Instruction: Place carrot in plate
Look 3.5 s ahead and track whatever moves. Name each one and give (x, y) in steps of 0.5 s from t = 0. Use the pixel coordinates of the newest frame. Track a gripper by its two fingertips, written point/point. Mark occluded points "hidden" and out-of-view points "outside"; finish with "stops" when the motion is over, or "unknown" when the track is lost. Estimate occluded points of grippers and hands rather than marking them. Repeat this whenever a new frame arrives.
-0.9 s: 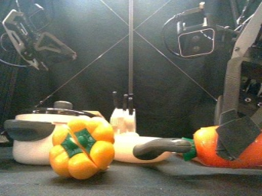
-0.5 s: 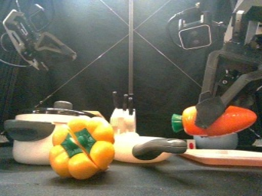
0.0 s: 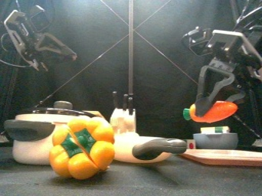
orange toy carrot: (211, 112) (213, 126) (214, 140) (214, 142) (214, 142) (218, 144) (222, 145) (226, 147)
right gripper: (199, 117)/(212, 114) (201, 132)/(215, 128) (204, 147)/(218, 142) (205, 149)/(218, 144) (205, 150)/(218, 145) (204, 146)/(219, 142) (202, 142)/(221, 139) (201, 137)/(222, 137)

